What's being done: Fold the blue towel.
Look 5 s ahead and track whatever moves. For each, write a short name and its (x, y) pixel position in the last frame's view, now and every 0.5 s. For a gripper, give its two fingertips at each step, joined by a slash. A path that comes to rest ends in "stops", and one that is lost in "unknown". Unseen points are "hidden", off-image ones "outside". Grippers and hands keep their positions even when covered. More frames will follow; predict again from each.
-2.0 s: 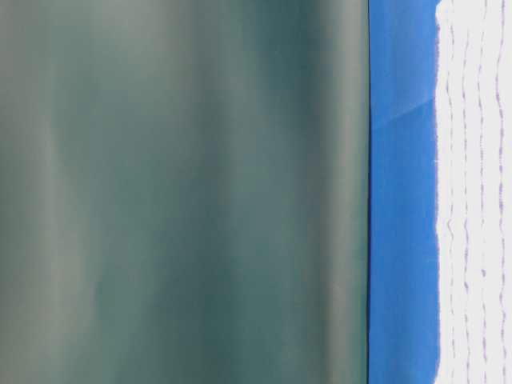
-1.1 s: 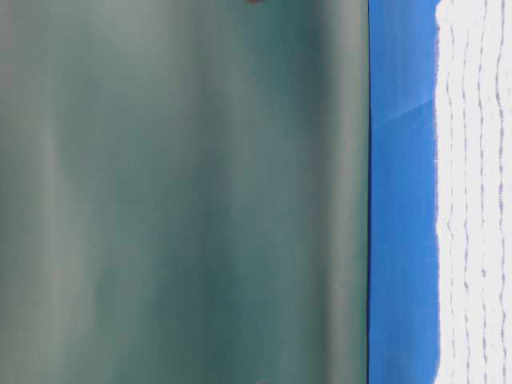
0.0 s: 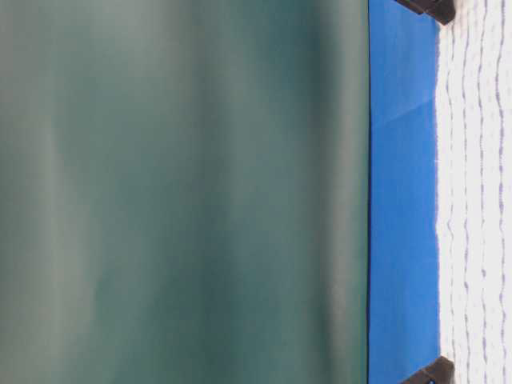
white towel with blue stripes: (477, 192) (474, 191) (472, 190) (460, 190) (446, 194) (469, 193) (491, 192) (509, 192) stops
left gripper: (444, 358)/(453, 365) (431, 361)/(439, 368) (417, 365)/(426, 371) (396, 365)/(405, 372) (361, 372)/(371, 378) outside outside outside outside outside outside
right gripper: (444, 24)/(454, 16) (428, 26)/(438, 18) (412, 29)/(422, 21) (392, 27)/(402, 19) (379, 8)/(388, 2) outside outside outside outside outside outside

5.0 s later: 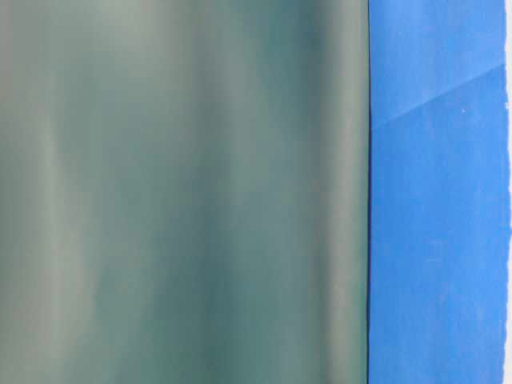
white towel with blue stripes: (509, 192) (509, 192) (509, 192) (494, 192) (456, 193) (433, 203) (414, 177) (404, 92) (409, 51) (431, 74) (452, 132)
left gripper: outside outside outside outside outside (318, 312)/(331, 320) (318, 218)/(332, 227) (332, 65)/(347, 67) (347, 0)/(364, 0) (411, 8)/(430, 10) (495, 98)/(499, 105)
right gripper: outside outside outside outside outside (286, 49)/(295, 41) (269, 88)/(280, 81) (264, 116)/(273, 110) (278, 131)/(286, 125) (314, 153)/(322, 146) (343, 183)/(351, 176)

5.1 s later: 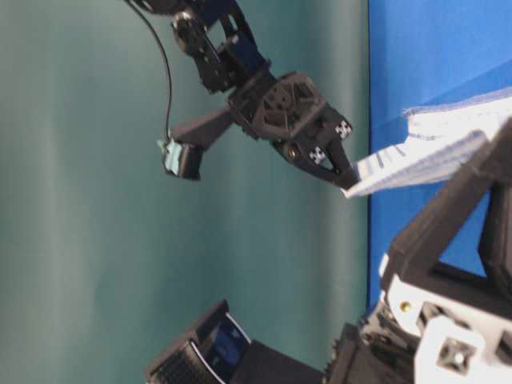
white towel with blue stripes: (456, 146) (461, 175) (462, 181) (462, 181) (462, 181) (462, 181) (462, 181) (462, 181) (456, 182) (448, 182) (442, 182)
left gripper: (510, 120)/(510, 128) (510, 188)/(510, 219) (450, 211)/(453, 239) (373, 224)/(380, 242) (297, 238)/(307, 245) (320, 232)/(329, 237) (363, 222)/(372, 228) (406, 213)/(414, 218) (400, 214)/(408, 219) (384, 217)/(392, 222) (372, 219)/(381, 225)
right gripper: (348, 189)/(357, 182) (378, 225)/(387, 218) (364, 203)/(372, 195) (339, 167)/(347, 160) (315, 131)/(323, 124) (340, 131)/(348, 124) (376, 137)/(383, 131) (412, 144)/(419, 138) (404, 147)/(411, 140) (388, 148)/(394, 142) (376, 145)/(384, 138)

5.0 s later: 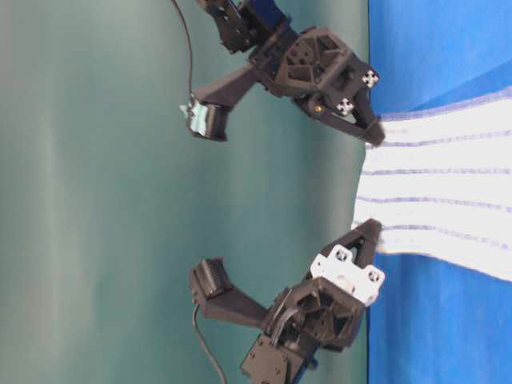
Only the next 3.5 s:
white towel with blue stripes: (442, 182) (441, 182) (466, 180) (479, 180) (492, 181) stops
left gripper: (372, 219)/(381, 225) (386, 227)/(398, 234) (459, 242)/(475, 253) (483, 251)/(492, 265) (508, 261)/(509, 278) outside outside outside
right gripper: (376, 146)/(384, 138) (389, 129)/(399, 119) (437, 108)/(450, 96) (471, 95)/(479, 80) (506, 82)/(507, 65) outside outside outside

